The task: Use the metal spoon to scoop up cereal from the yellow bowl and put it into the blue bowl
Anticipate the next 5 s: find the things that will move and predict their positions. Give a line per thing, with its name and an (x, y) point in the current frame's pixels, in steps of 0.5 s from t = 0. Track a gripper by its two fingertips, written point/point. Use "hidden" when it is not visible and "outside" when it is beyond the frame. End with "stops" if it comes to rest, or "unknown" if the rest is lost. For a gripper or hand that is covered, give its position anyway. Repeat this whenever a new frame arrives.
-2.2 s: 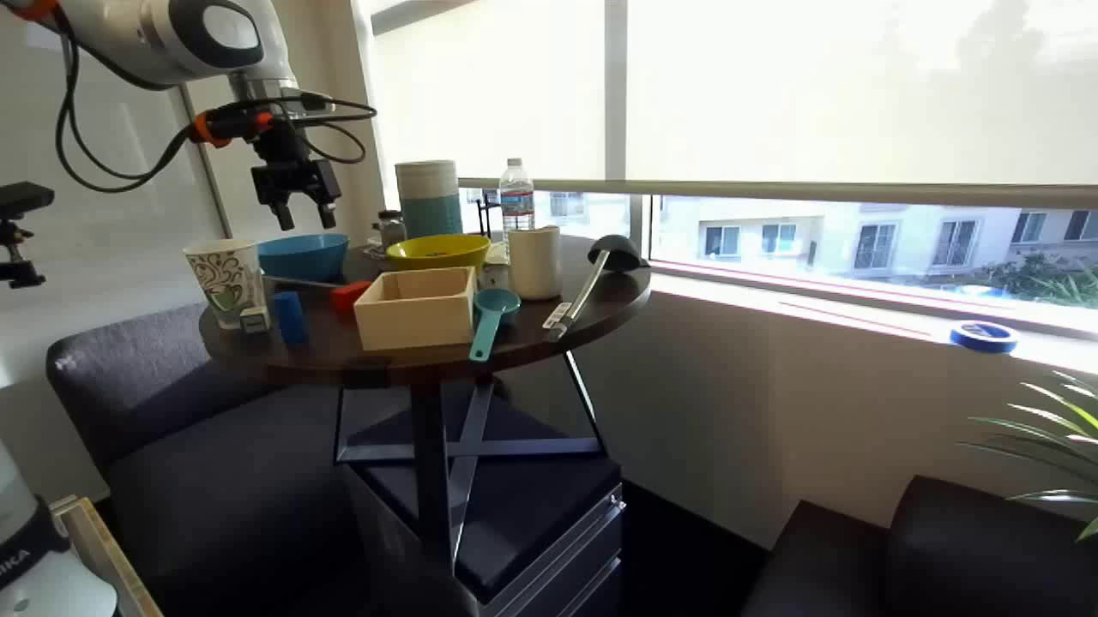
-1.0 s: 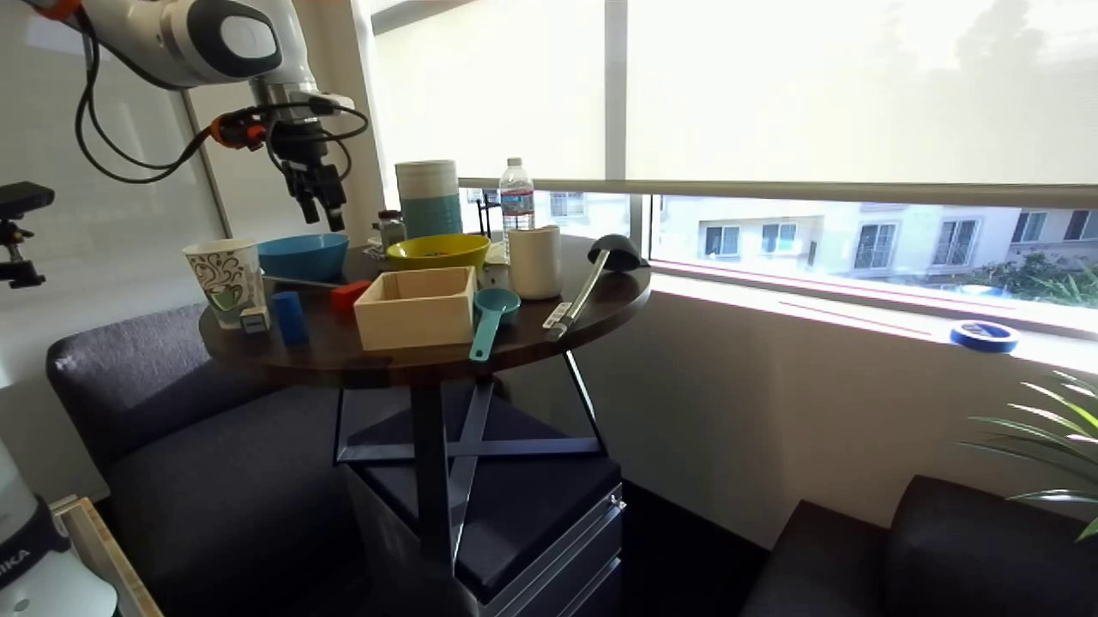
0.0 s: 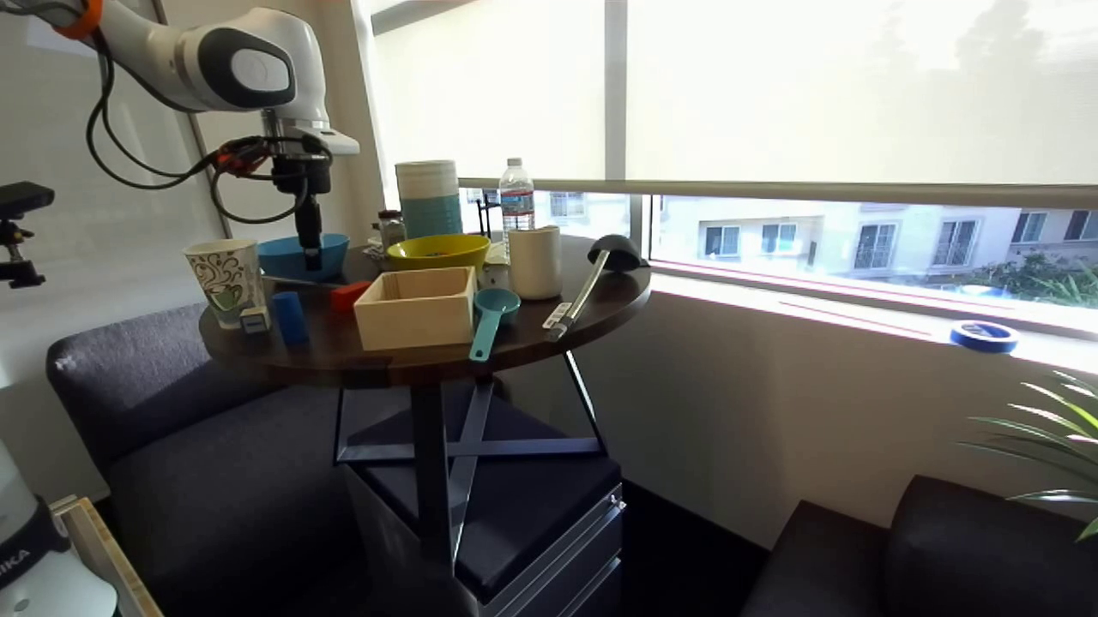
metal ladle spoon: (292, 281) (292, 281) (292, 281) (292, 281) (289, 283) (286, 280) (284, 258) (281, 224) (280, 206) (284, 196) (295, 170)
gripper: (315, 269)/(316, 256) (308, 281)/(315, 266) (315, 289)/(321, 277) (318, 294)/(324, 283) (321, 292)/(322, 289) (322, 289)/(323, 286) (314, 266)/(314, 263) (305, 232)/(305, 230) (308, 210)/(307, 209) (311, 201)/(309, 200) (321, 164)/(317, 162)

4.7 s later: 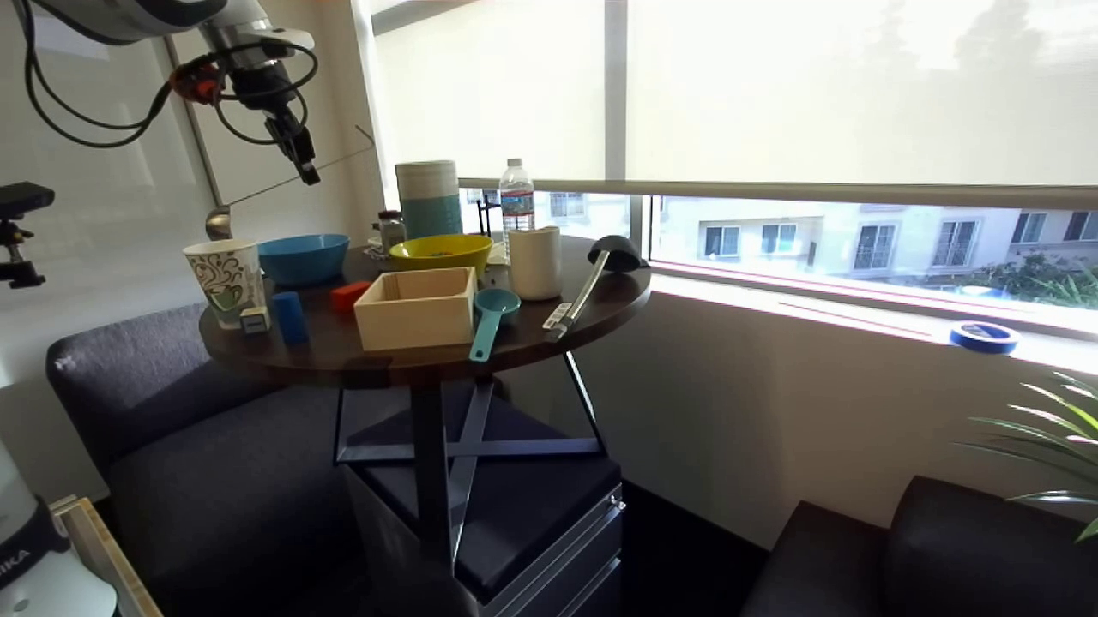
metal ladle spoon: (286, 183) (303, 158) (311, 134) (329, 116) (352, 116) (373, 128) (394, 141) (403, 153) (415, 167) (430, 181) (437, 192)
gripper: (314, 182)/(311, 181) (327, 147)/(323, 146) (338, 109)/(332, 109) (342, 108)/(336, 108) (386, 90)/(379, 90) (414, 115)/(407, 116) (415, 119)/(408, 119) (415, 137)/(408, 137) (426, 141)/(419, 142) (436, 163)/(429, 164) (440, 176)/(433, 177)

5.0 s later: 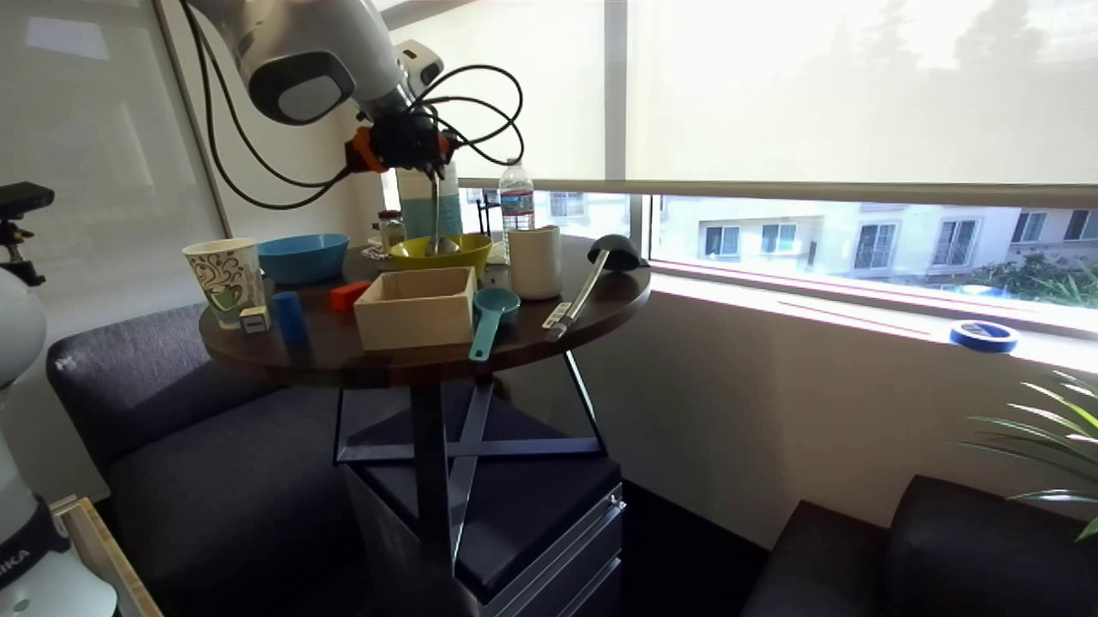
metal ladle spoon: (437, 192) (441, 192) (448, 187) (450, 188) (452, 189) (456, 180) (452, 168) (434, 145) (389, 121) (341, 119) (319, 140)
gripper: (440, 176)/(433, 177) (445, 179)/(438, 180) (451, 171)/(444, 172) (454, 171)/(447, 172) (456, 169)/(449, 170) (454, 154)/(447, 156) (451, 142)/(444, 144) (434, 117)/(426, 118) (386, 90)/(378, 91) (332, 87)/(324, 86) (294, 106)/(285, 105)

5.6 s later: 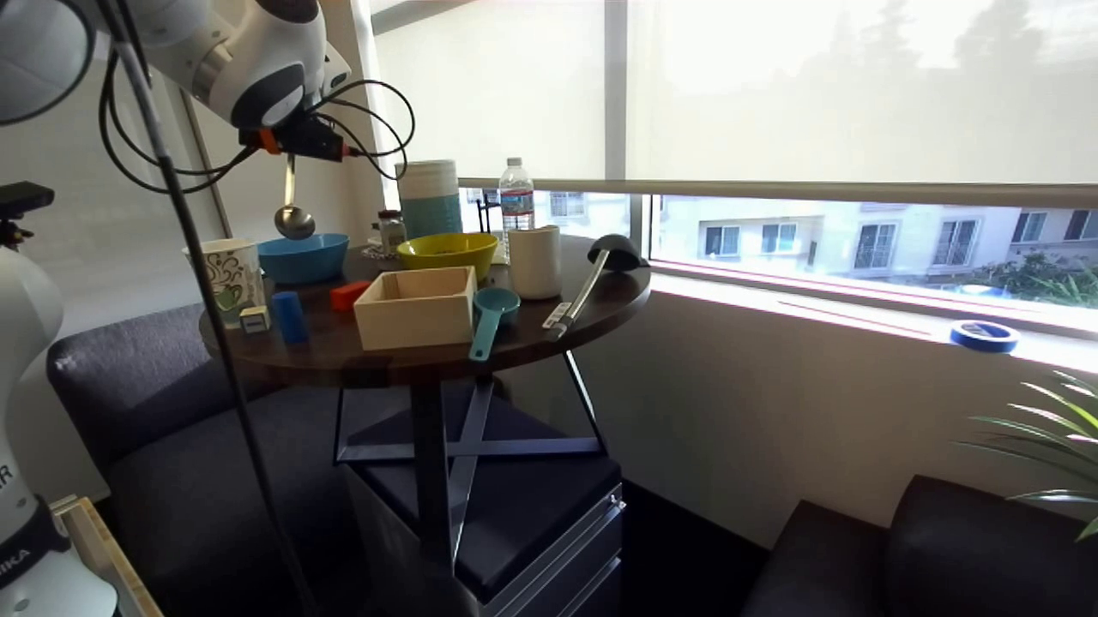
metal ladle spoon: (293, 165) (295, 173) (292, 169) (289, 165) (290, 164) (293, 162) (295, 161) (298, 150) (300, 139) (310, 134) (336, 140)
gripper: (296, 145)/(288, 143) (296, 162)/(288, 161) (298, 167)/(291, 166) (289, 163)/(282, 163) (291, 168)/(283, 168) (292, 171)/(284, 171) (293, 165)/(286, 166) (292, 165)/(284, 166) (296, 144)/(289, 144) (308, 121)/(301, 121) (333, 115)/(326, 115)

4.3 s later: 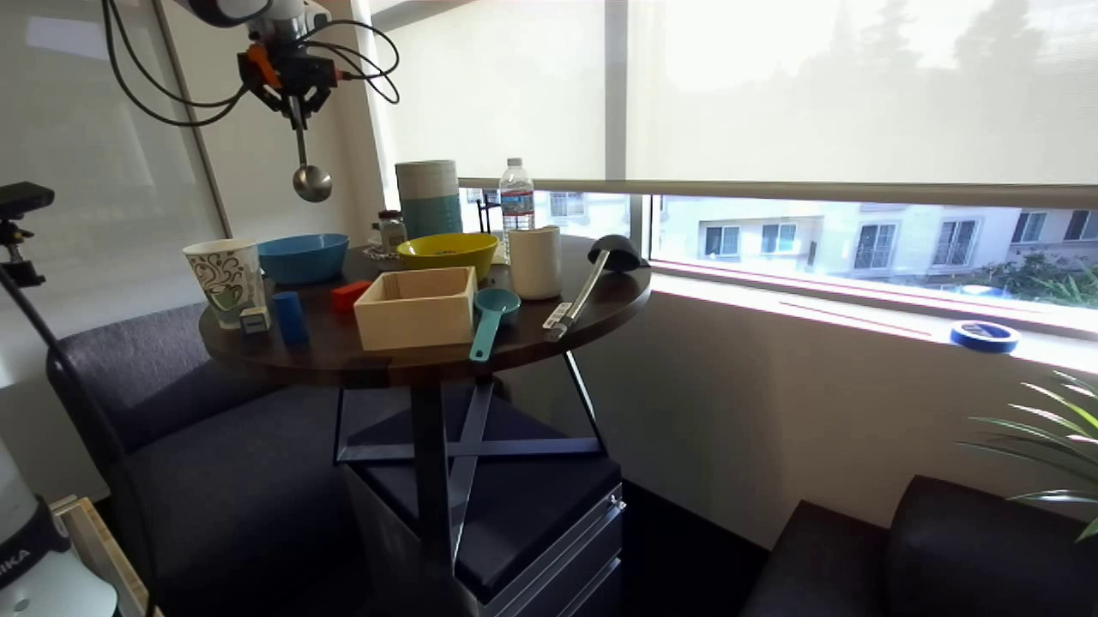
metal ladle spoon: (302, 132) (328, 138) (353, 144) (376, 152) (372, 136) (358, 86) (362, 64) (371, 66) (379, 71) (391, 91) (407, 121)
gripper: (303, 128)/(295, 128) (326, 116)/(319, 115) (354, 122)/(346, 122) (386, 145)/(379, 144) (386, 128)/(379, 128) (347, 62)/(340, 63) (353, 27)/(346, 29) (356, 30)/(350, 32) (360, 36)/(353, 38) (376, 61)/(369, 63) (392, 89)/(385, 91)

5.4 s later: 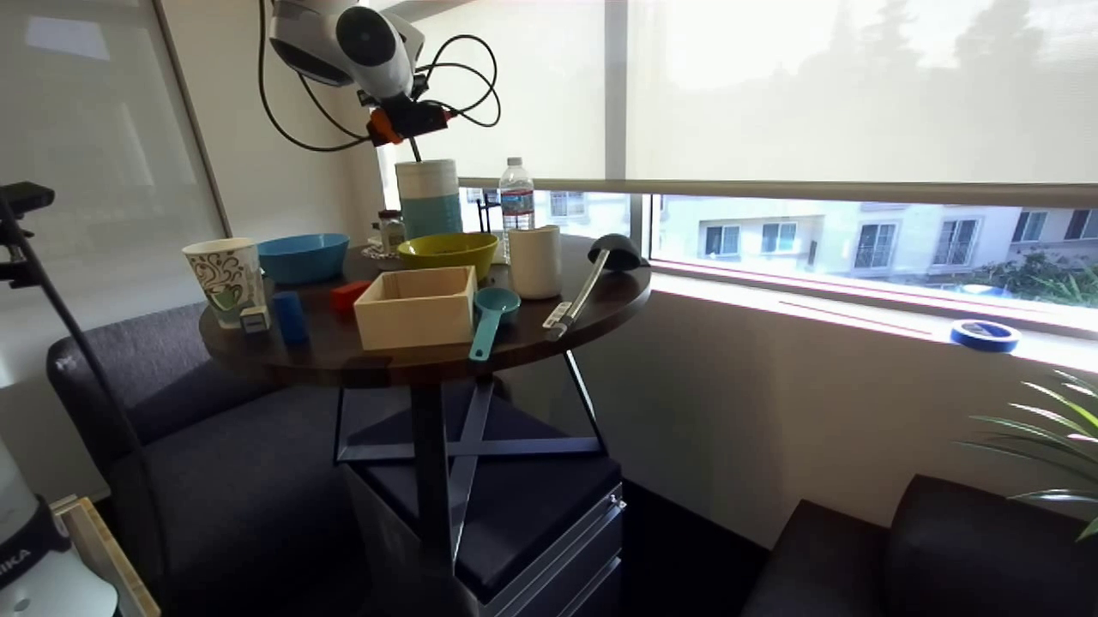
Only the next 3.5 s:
metal ladle spoon: (417, 144) (419, 152) (429, 182) (434, 197) (435, 199) (434, 191) (429, 164) (425, 146)
gripper: (399, 104)/(393, 106) (400, 109)/(394, 110) (405, 138)/(399, 139) (415, 157)/(409, 158) (418, 161)/(409, 162) (426, 156)/(396, 160) (420, 126)/(379, 135) (399, 91)/(359, 104)

